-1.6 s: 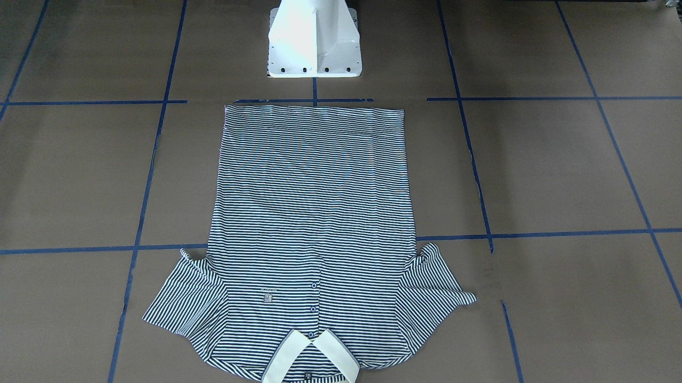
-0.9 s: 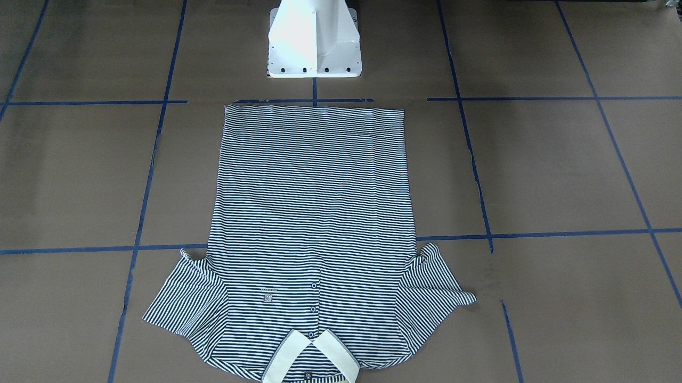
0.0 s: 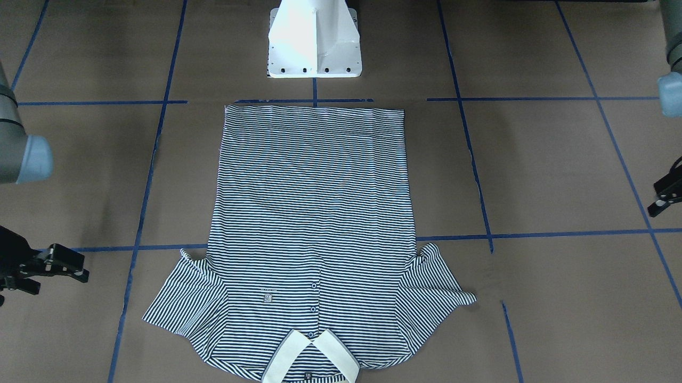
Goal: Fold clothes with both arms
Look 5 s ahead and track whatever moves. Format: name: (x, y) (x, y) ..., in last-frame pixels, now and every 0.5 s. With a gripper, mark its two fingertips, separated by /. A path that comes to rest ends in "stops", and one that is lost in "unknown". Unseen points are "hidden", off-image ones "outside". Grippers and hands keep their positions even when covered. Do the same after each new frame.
robot's left gripper: outside/(654, 213) (645, 241)/(601, 230) (641, 242)/(597, 231) (641, 242)/(596, 231) (642, 242)/(597, 231) (642, 242)/(597, 231) (641, 243)/(597, 232) (639, 243)/(594, 232) (634, 244)/(590, 233) (631, 245)/(587, 234) (629, 246)/(584, 235)
robot's right gripper: (83, 276)/(38, 287) (152, 304)/(108, 315) (165, 307)/(125, 317) (169, 308)/(135, 317) (161, 312)/(153, 315) (179, 309)/(178, 309) (235, 292)/(234, 292) (266, 310)/(263, 310) (285, 305)/(253, 313) (249, 295)/(206, 304) (232, 287)/(190, 293)

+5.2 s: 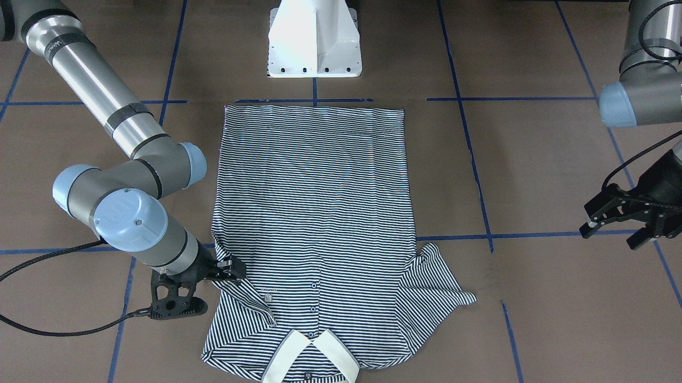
robot's right gripper: (238, 282)/(197, 288) (253, 273)/(213, 279) (277, 268)/(237, 276) (314, 245)/(276, 254) (314, 248)/(274, 258) (272, 278)/(228, 291) (256, 285)/(226, 295) (255, 284)/(233, 290) (255, 280)/(239, 285) (264, 268)/(249, 273) (277, 241)/(258, 249)

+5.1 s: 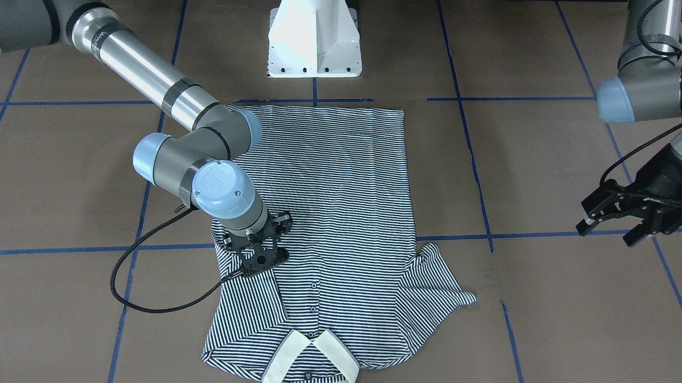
robot's left gripper: (624, 243)/(580, 232) (576, 251)/(533, 246) (515, 286)/(475, 286) (485, 296)/(446, 296) (475, 297)/(443, 297) (455, 300)/(448, 300) (411, 285)/(410, 285) (356, 290)/(355, 290) (364, 295)/(340, 302) (372, 290)/(334, 299) (374, 292)/(336, 300)
robot's right gripper: (278, 238)/(258, 247) (290, 226)/(249, 239) (262, 217)/(215, 224) (254, 212)/(207, 218) (254, 212)/(206, 219) (252, 214)/(204, 220) (246, 216)/(199, 222) (242, 216)/(196, 222) (241, 217)/(195, 222) (236, 219)/(190, 225) (235, 220)/(189, 226)

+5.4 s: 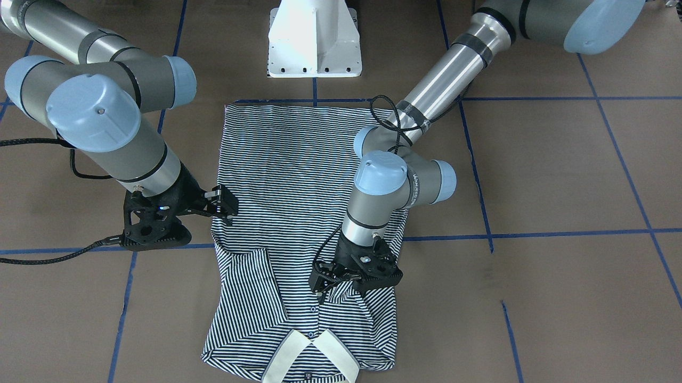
robot's left gripper: (359, 295)/(322, 301) (333, 296)/(295, 298) (332, 298)/(292, 299) (394, 256)/(356, 256) (458, 174)/(418, 167) (468, 149)/(427, 140) (459, 155)/(418, 147) (457, 157)/(416, 148) (457, 159)/(416, 150) (454, 161)/(413, 152) (420, 135)/(385, 136)
robot's right gripper: (230, 222)/(183, 228) (216, 226)/(168, 231) (210, 224)/(162, 230) (212, 178)/(168, 182) (241, 130)/(205, 130) (246, 118)/(214, 116) (246, 112)/(215, 109) (245, 112)/(217, 109) (239, 114)/(224, 112) (231, 113)/(231, 113) (232, 109)/(231, 109)

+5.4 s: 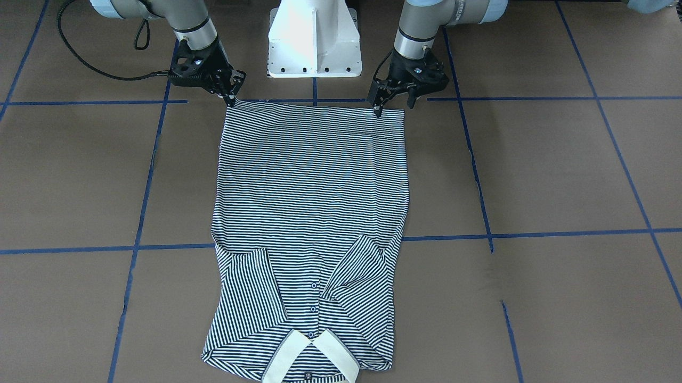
striped polo shirt with white collar: (308, 240) (308, 240) (308, 240) (308, 240) (308, 240) (308, 239) (308, 237) (310, 208) (314, 206) (318, 205) (320, 217)
robot's left gripper: (408, 108)/(378, 116) (409, 104)/(383, 114) (411, 109)/(387, 119) (408, 111)/(389, 119) (403, 112)/(389, 117) (396, 114)/(394, 115) (393, 100)/(392, 100) (382, 47)/(382, 47) (379, 28)/(379, 28) (402, 89)/(401, 89) (418, 177)/(417, 177)
robot's right gripper: (233, 105)/(232, 105) (233, 106)/(232, 106) (232, 107)/(231, 107) (231, 108)/(231, 108) (230, 108)/(230, 108) (229, 109)/(229, 109) (228, 104)/(228, 104) (220, 71)/(219, 71) (218, 72)/(217, 72) (214, 142)/(213, 143) (205, 221)/(204, 221)

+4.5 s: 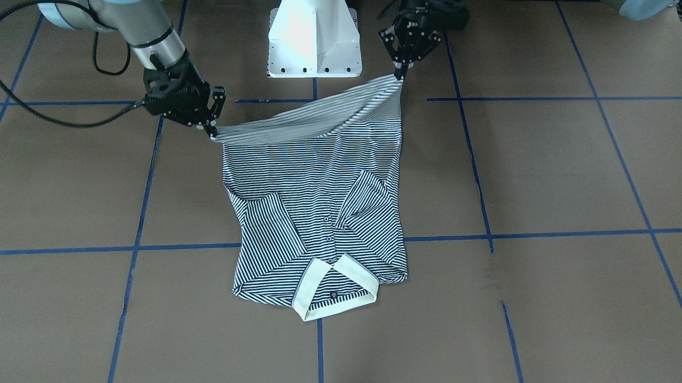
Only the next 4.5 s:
striped polo shirt with white collar: (318, 204) (320, 216) (322, 228) (323, 237) stops
robot's left gripper: (400, 83)/(399, 83) (417, 171)/(416, 171) (431, 232)/(431, 232) (438, 259)/(437, 259) (433, 262)/(432, 262) (438, 260)/(422, 263) (444, 251)/(407, 258) (436, 243)/(399, 248) stops
robot's right gripper: (215, 136)/(214, 136) (204, 216)/(204, 216) (217, 276)/(216, 276) (215, 293)/(215, 293) (217, 293)/(216, 293) (222, 291)/(214, 293) (235, 254)/(197, 264) (244, 198)/(207, 206) (250, 188)/(218, 196) (234, 194)/(226, 196)

